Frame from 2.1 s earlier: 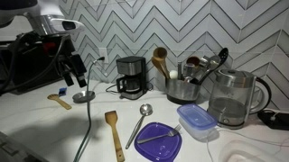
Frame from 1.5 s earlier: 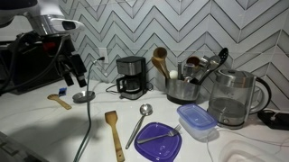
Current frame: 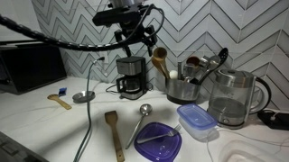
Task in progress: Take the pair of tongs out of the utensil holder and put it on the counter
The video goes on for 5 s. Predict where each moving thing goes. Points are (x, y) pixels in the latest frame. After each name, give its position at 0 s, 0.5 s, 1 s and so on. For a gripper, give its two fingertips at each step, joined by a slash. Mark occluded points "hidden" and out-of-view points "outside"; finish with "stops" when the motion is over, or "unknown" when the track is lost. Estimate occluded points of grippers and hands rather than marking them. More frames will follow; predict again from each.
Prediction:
metal tongs: (180, 79) (180, 79) (180, 79) (180, 79) (180, 79) (180, 79) (180, 79) (180, 79) (180, 79) (180, 76) (181, 72)
gripper: (151, 56)/(131, 57) (174, 52)/(154, 53) (184, 55)/(164, 55) (183, 54)/(164, 54) (184, 59)/(166, 59) (185, 62)/(167, 61) (187, 64)/(170, 63) (186, 65)/(173, 64) (184, 65)/(176, 64) (183, 65)/(180, 64) (184, 57)/(180, 57)

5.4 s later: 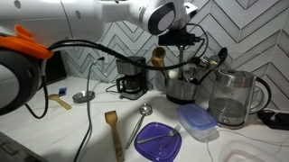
metal tongs: (181, 68) (181, 62) (180, 57) (180, 54) (181, 51) (189, 52) (200, 55) (184, 69) (163, 84) (162, 85) (143, 99)
gripper: (184, 49)/(180, 50) (183, 40)/(179, 40) (183, 36)/(179, 36) (179, 31)/(175, 32) (181, 26)/(176, 27) (195, 17)/(190, 19) (199, 21)/(194, 24) (181, 36)/(178, 40) (161, 48)/(159, 51) (161, 48)/(159, 52) (148, 64)/(147, 67)

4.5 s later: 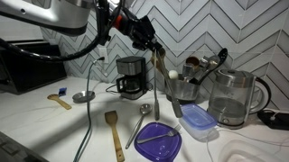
metal tongs: (163, 84) (144, 98) (126, 106) (120, 108) (117, 104) (119, 102) (123, 104) (125, 105) (125, 106) (122, 110) (121, 112)
gripper: (161, 48)/(159, 51) (149, 63)/(148, 66) (133, 74)/(133, 77) (131, 75)/(131, 79) (123, 78)/(122, 81) (118, 80)/(118, 83) (119, 83)/(118, 86) (120, 85)/(119, 88) (119, 85)/(118, 88) (117, 88)/(116, 91) (116, 93)/(115, 95)

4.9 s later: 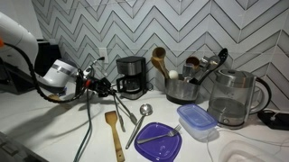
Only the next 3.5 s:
gripper: (116, 92)/(115, 94) (115, 94)/(114, 96) (115, 93)/(113, 99) (112, 85)/(109, 97) (107, 73)/(104, 85) (103, 59)/(98, 74) (104, 51)/(99, 67) (104, 51)/(99, 67)

